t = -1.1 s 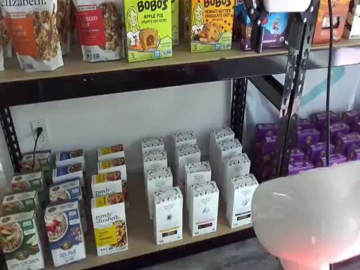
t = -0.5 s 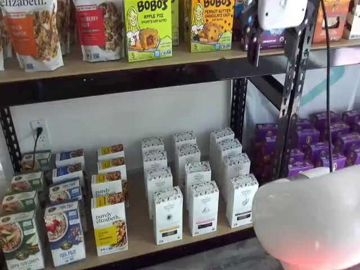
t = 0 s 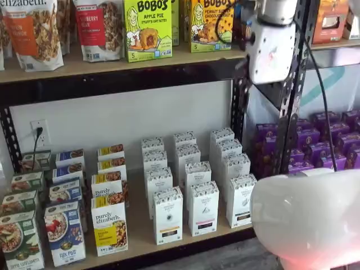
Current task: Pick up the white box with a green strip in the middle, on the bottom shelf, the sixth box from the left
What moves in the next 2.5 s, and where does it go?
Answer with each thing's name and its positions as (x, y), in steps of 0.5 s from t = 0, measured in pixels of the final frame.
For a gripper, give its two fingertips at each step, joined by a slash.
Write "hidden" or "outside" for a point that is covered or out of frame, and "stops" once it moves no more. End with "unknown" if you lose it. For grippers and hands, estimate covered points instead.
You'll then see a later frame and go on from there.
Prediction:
white robot gripper with black fingers: (246, 112)/(282, 110) (241, 154)/(272, 151) (238, 186)/(265, 183) (235, 202)/(259, 199) (231, 205)/(256, 200) (231, 200)/(255, 195)

